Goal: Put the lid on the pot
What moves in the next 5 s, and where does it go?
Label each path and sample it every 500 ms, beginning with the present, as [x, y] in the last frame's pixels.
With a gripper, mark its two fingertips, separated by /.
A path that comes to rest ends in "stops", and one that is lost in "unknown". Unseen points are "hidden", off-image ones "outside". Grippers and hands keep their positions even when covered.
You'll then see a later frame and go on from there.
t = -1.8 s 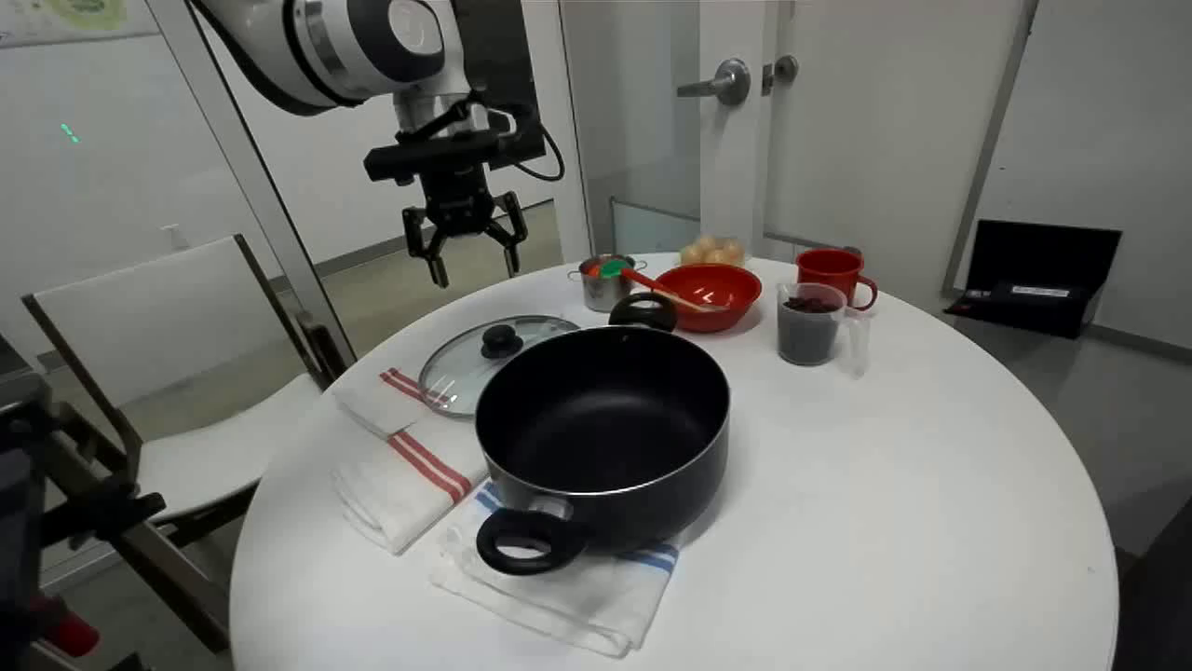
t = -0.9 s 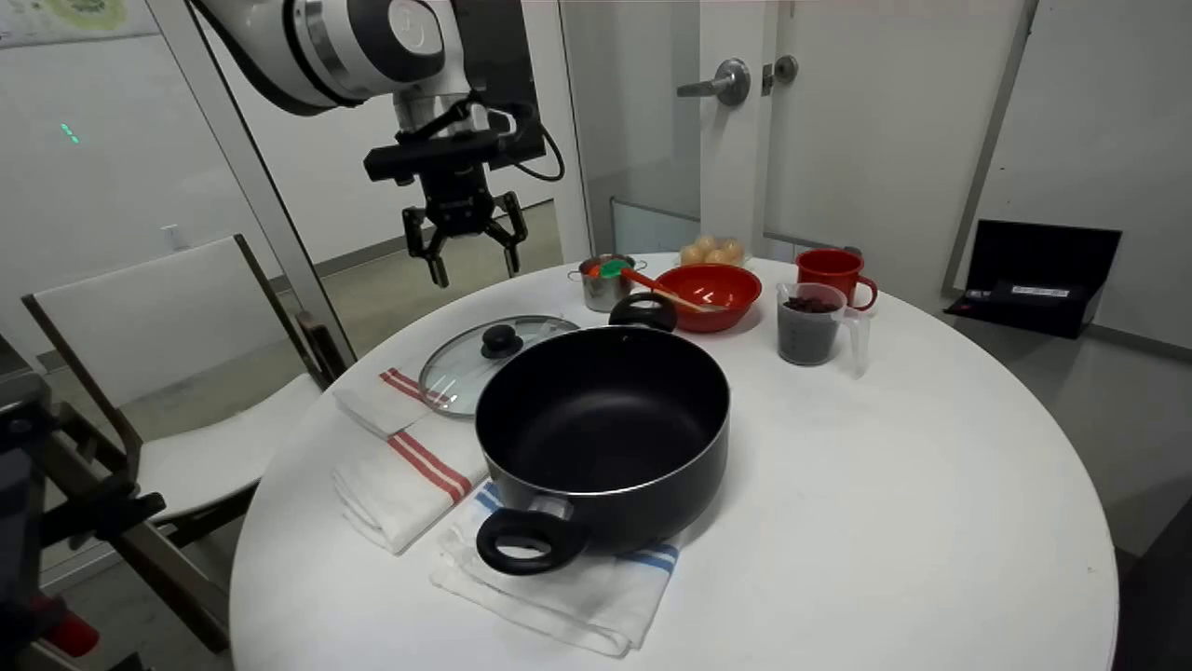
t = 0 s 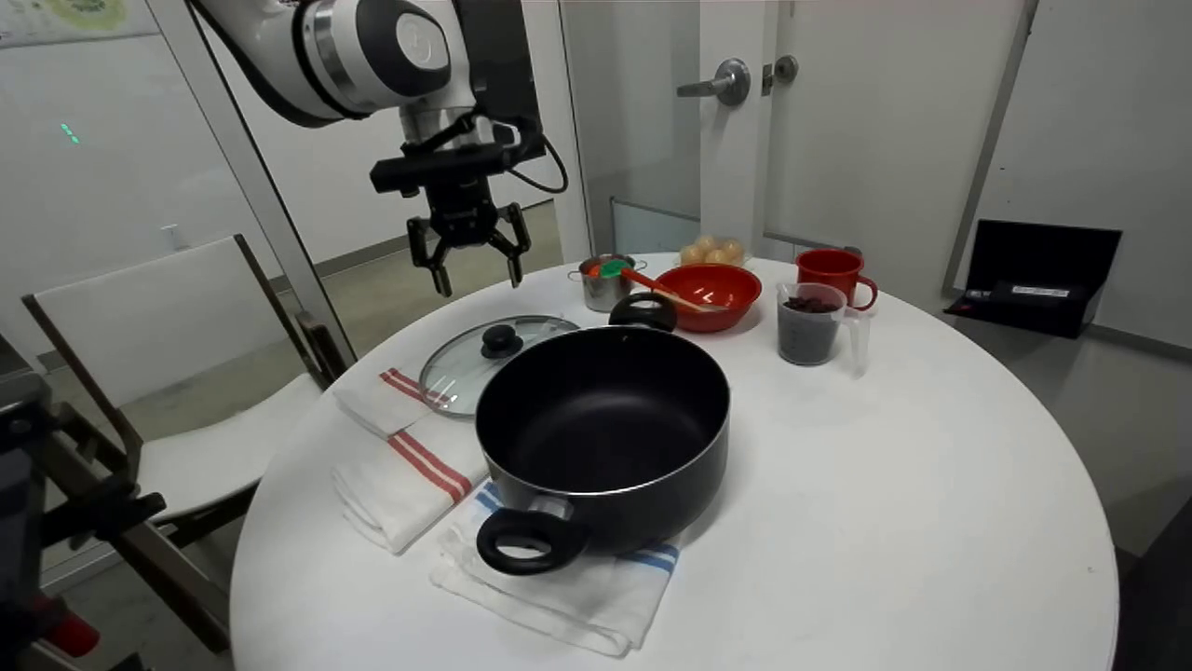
glass lid with black knob: [503, 363] [503, 363] [503, 363] [503, 363] [504, 363] [505, 361] [491, 339] [481, 312] [498, 302] [530, 322] [561, 341]
gripper: [515, 286]/[452, 296] [523, 304]/[461, 313] [530, 325]/[470, 332] [534, 330]/[475, 338] [534, 336]/[482, 342] [521, 337]/[489, 341] [509, 322]/[478, 326] [488, 281]/[456, 288] [511, 262]/[476, 268] [544, 280]/[505, 283] [581, 310]/[541, 307]

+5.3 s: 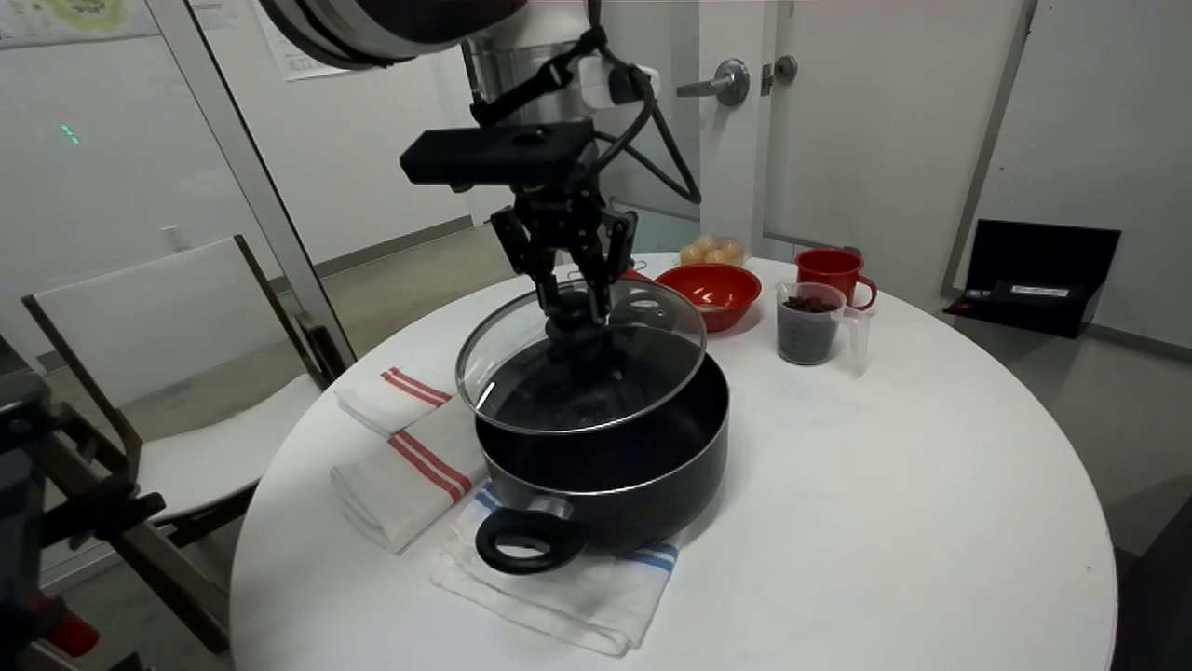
glass lid with black knob: [581, 354] [592, 363] [596, 375] [600, 388] [603, 397] stops
gripper: [598, 320]/[557, 314] [610, 328]/[568, 320] [612, 341]/[570, 332] [616, 358]/[575, 347] [623, 364]/[581, 352] [621, 365]/[580, 353] [617, 370]/[576, 358] [617, 371]/[576, 358] [618, 370]/[577, 358] [620, 369]/[579, 357] [626, 365]/[585, 353]

